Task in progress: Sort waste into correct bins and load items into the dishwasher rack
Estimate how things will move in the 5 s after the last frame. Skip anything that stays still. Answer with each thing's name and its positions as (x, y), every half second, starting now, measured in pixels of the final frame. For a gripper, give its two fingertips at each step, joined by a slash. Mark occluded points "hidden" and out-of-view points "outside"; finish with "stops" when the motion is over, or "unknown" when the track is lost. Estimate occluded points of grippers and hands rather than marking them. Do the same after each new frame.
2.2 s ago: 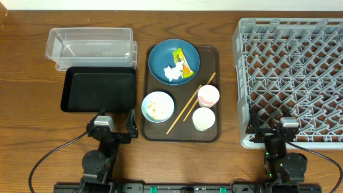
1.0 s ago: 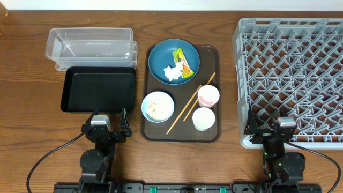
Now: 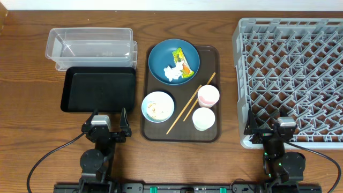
crumpled white napkin: (174, 72) (174, 72) (174, 72) (174, 72) (174, 72) (174, 72) (174, 72) (174, 72) (176, 72) (178, 72) (156, 45)
robot's left gripper: (97, 111)/(123, 109) (97, 111)/(123, 109) (98, 113)/(123, 110) (98, 116)/(123, 112) (99, 117)/(125, 113) (104, 97)/(129, 93) (129, 60)/(152, 59) (158, 63)/(179, 64) (165, 66)/(182, 68) (173, 67)/(174, 67) (157, 43)/(158, 43)
robot's right gripper: (250, 110)/(279, 109) (250, 110)/(279, 109) (249, 111)/(278, 110) (251, 103)/(280, 103) (248, 98)/(278, 96) (247, 96)/(277, 93) stops

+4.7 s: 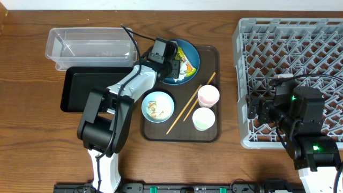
crumpled white napkin: (178, 72) (141, 28) (110, 51) (102, 55) stops
yellow-green snack wrapper: (184, 62) (182, 62) (182, 62) (182, 62) (182, 62) (182, 62) (182, 62) (182, 62) (182, 63) (181, 65) (170, 59)
robot's left gripper: (173, 66)/(173, 66) (129, 19)/(130, 19) (101, 27)/(109, 25) (109, 37)/(130, 32) (143, 54)/(165, 51) (156, 42)/(177, 36) (166, 58)/(186, 52) (171, 66)/(190, 61) (175, 67)/(186, 64) (179, 67)/(180, 67) (166, 56)/(167, 56)

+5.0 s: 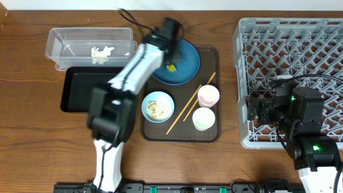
yellow-green snack wrapper: (170, 59) (115, 35) (106, 43) (115, 50) (115, 50) hidden (115, 50) stops
robot's left gripper: (166, 56)/(167, 56) (110, 32)/(111, 32) (101, 40)/(104, 39) (96, 42)/(109, 36) (97, 49)/(119, 42) (105, 84)/(131, 83) (125, 98)/(153, 100) (166, 103)/(189, 110) (181, 113)/(202, 121) (187, 115)/(198, 119) (191, 116)/(194, 118)

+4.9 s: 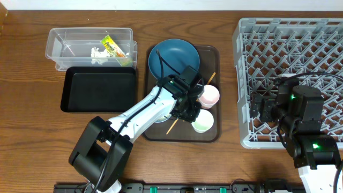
white cup, green inside: (203, 121) (199, 123) (190, 109) (200, 90) (212, 77) (219, 84) (218, 84) (217, 84) (217, 85) (220, 84) (236, 77)
robot's left gripper: (190, 116)/(195, 118) (190, 120)/(191, 120) (178, 105)/(178, 105) (183, 71)/(184, 71) (205, 77)/(205, 77) (211, 83)/(211, 83) (211, 83)/(211, 83) (212, 82)/(212, 82) (215, 80)/(215, 80) (219, 86)/(222, 86) (191, 77)/(195, 76)
robot's right gripper: (251, 95)/(281, 95) (251, 95)/(281, 95) (251, 94)/(281, 94) (222, 95)/(243, 80) (215, 101)/(228, 76) (217, 94)/(223, 78) (217, 96)/(223, 79) (217, 95)/(223, 77) (219, 94)/(225, 76) (217, 98)/(222, 82) (219, 92)/(227, 79)

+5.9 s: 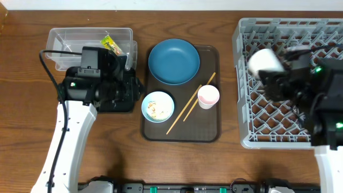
white cup, green inside: (266, 64) (315, 70) (342, 72) hidden hidden hidden (342, 112) stops
robot's left gripper: (129, 89)/(142, 89) (127, 90)/(140, 89) (127, 90)/(140, 90) (127, 91)/(140, 90) (127, 91)/(140, 90) (127, 91)/(140, 90) (127, 91)/(140, 91) (127, 91)/(141, 91) (126, 91)/(142, 91) (132, 84)/(149, 85) (175, 77)/(190, 81)
robot's right gripper: (262, 72)/(279, 69) (314, 66)/(333, 72) outside outside outside outside outside outside outside (336, 51)/outside (290, 50)/(315, 55)

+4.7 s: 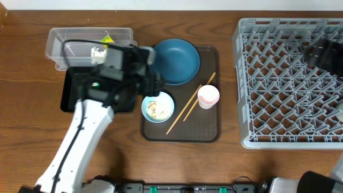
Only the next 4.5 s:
white cup, pink inside: (208, 96) (208, 96) (207, 97) (205, 99) (201, 87) (197, 75) (195, 69) (194, 67) (195, 68) (196, 69)
robot's left gripper: (148, 77)/(165, 80) (186, 82)/(201, 87) (194, 91)/(200, 93) (197, 94)/(198, 94) (184, 66)/(184, 66) (189, 72)/(189, 72) stops
robot's right gripper: (305, 50)/(329, 58) (290, 50)/(315, 55) (290, 50)/(316, 55) (287, 51)/(317, 57) (241, 69)/(259, 61) (205, 87)/(212, 69) (197, 84)/(201, 69) (196, 80)/(200, 64) stops

